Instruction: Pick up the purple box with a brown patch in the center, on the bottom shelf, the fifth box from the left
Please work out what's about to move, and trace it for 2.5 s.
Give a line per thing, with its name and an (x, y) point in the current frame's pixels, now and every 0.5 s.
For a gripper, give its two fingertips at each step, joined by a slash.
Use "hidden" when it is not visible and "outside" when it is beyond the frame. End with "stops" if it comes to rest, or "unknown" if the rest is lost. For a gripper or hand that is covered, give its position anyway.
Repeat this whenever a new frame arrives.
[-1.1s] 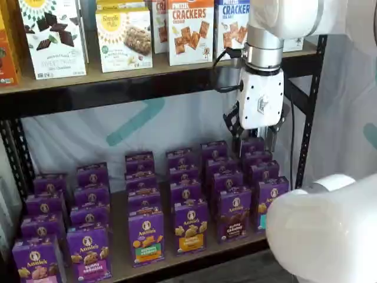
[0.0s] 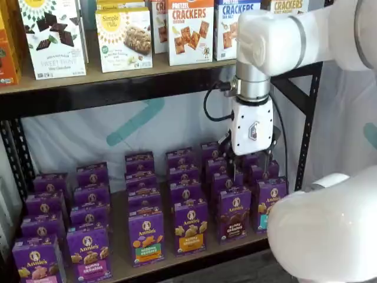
robot gripper: (233, 181)/(265, 175) (227, 190)/(256, 184) (221, 196)/(248, 191) (219, 200)/(245, 194) (217, 202)/(243, 196) (215, 202)/(239, 197)

